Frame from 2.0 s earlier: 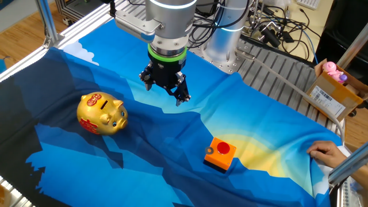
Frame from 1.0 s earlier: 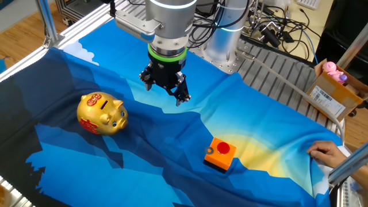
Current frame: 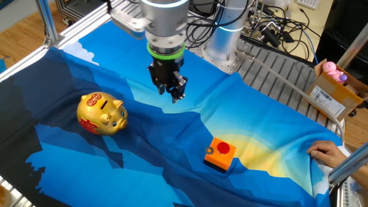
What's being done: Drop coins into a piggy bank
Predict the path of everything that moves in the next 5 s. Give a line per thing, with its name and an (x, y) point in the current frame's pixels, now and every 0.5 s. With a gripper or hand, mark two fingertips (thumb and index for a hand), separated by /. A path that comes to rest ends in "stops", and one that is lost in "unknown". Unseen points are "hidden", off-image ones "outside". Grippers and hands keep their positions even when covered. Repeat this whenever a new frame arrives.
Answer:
gripper: (176, 103)/(161, 93) (172, 105)/(169, 103) (174, 108)/(174, 108) (180, 110)/(180, 110) (178, 120)/(178, 120) (176, 129)/(176, 129) (178, 130)/(178, 130) (186, 133)/(184, 132) (194, 135)/(189, 132) (194, 135)/(191, 133) (197, 135)/(188, 130)

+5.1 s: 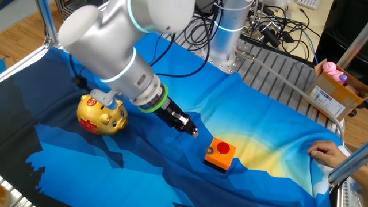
gripper: (197, 135)/(186, 130) (198, 134)/(186, 130) (203, 140)/(192, 135) (208, 146)/(197, 141) (209, 149)/(202, 145) (213, 151)/(206, 148) (215, 150)/(208, 147) stops

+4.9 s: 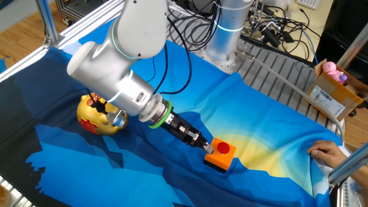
small metal ring-shaped coin: (209, 151) (210, 147) (212, 142) (212, 137) (207, 125) (193, 121) (180, 116) (163, 109) (152, 104) (146, 102) (144, 102)
orange box with red button: (220, 155) (220, 155) (221, 156) (221, 157) (221, 157) (221, 157) (221, 157) (223, 154) (226, 150) (227, 148) (228, 147)
human hand on the right: (311, 154)/(308, 151) (311, 154)/(308, 151) (311, 154)/(308, 151) (311, 154)/(308, 151) (311, 154)/(307, 150) (308, 154)/(302, 146) (306, 145)/(301, 136) (307, 129)/(308, 121) (307, 121)/(309, 113) (289, 111)/(291, 100) (267, 99)/(269, 91)
gripper: (213, 150)/(210, 149) (212, 150)/(211, 149) (215, 141)/(215, 141) (214, 129)/(214, 129) (205, 118)/(205, 118) (194, 116)/(194, 116) (172, 110)/(171, 110) (160, 104)/(160, 104) (150, 101)/(150, 101) (145, 99)/(145, 99) (145, 99)/(145, 99)

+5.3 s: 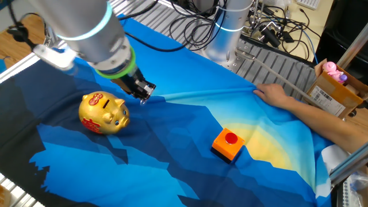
small metal ring-shaped coin: (143, 102) (143, 102) (142, 102) (132, 99) (120, 95) (115, 95) (111, 97) (110, 99) (110, 101) hidden hidden
human hand on the right: (254, 91)/(256, 86) (259, 94)/(259, 85) (284, 127)/(276, 116) outside outside outside outside outside outside outside outside
gripper: (145, 99)/(145, 99) (146, 99)/(145, 99) (145, 99)/(144, 99) (139, 98)/(138, 98) (121, 92)/(120, 92) (116, 92)/(115, 92) (112, 92)/(112, 92) (112, 96)/(111, 96) (111, 97)/(111, 97) stops

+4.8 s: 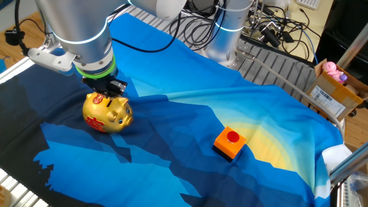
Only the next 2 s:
gripper: (111, 99)/(110, 98) (116, 100)/(107, 97) (117, 101)/(116, 101) (133, 99)/(133, 99) (155, 90)/(155, 90)

